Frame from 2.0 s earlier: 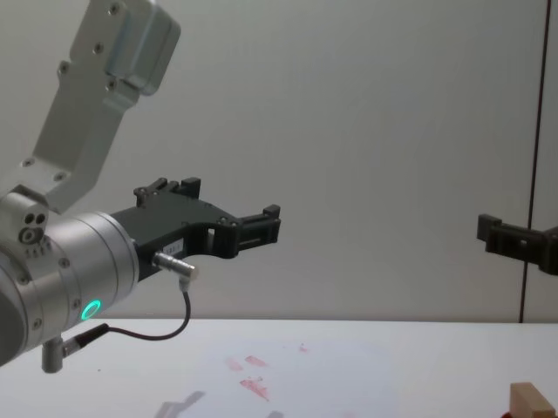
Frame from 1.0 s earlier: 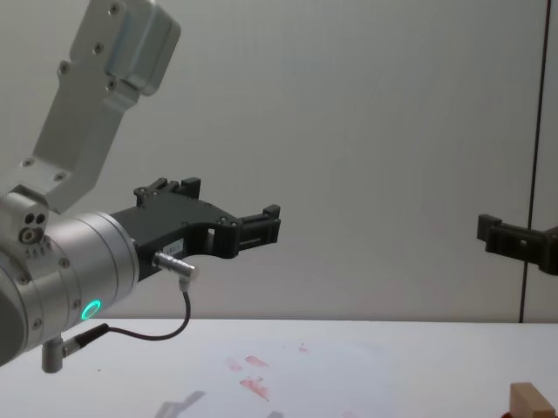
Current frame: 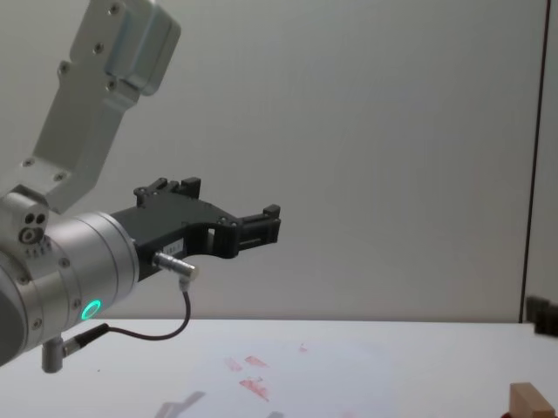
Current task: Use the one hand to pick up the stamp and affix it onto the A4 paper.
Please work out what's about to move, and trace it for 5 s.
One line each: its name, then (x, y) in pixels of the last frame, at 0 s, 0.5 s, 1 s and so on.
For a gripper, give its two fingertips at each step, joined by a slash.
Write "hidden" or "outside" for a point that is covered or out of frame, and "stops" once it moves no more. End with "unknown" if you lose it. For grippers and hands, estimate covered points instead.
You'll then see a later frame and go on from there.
wooden stamp: (532, 409) (532, 409) (532, 409) (532, 409) (531, 410) (528, 404) (505, 348) (442, 283) (366, 292) (333, 344) (334, 375)
right gripper: (533, 308)/(556, 284) (506, 372)/(556, 347) (499, 413)/(556, 386) (499, 416)/(556, 397) (503, 416)/(551, 408) (512, 411)/(535, 404) (488, 352)/(511, 345) (425, 286)/(447, 280) (351, 294)/(374, 289) (321, 350)/(344, 342) (323, 384)/(346, 375)

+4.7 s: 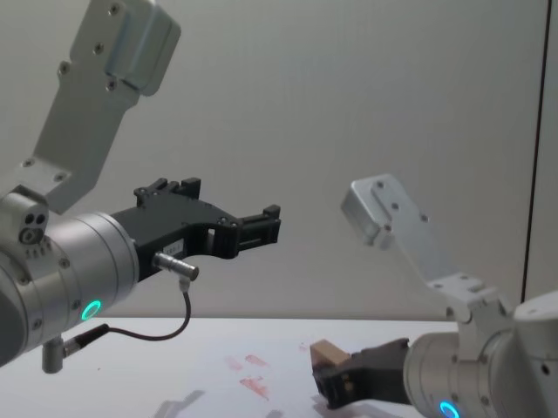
wooden stamp: (330, 366) (337, 382) (341, 390) (338, 346) (342, 241) (417, 239) (493, 286) (541, 344) (553, 394) (556, 413) (554, 415)
right gripper: (320, 374)/(343, 365) (326, 391)/(348, 382) (330, 399)/(353, 390) (325, 351)/(348, 344) (329, 246)/(350, 242) (402, 243)/(424, 239) (476, 290)/(498, 285) (525, 349)/(547, 343) (541, 401)/(556, 395) (547, 416)/(556, 415) (548, 416)/(556, 416)

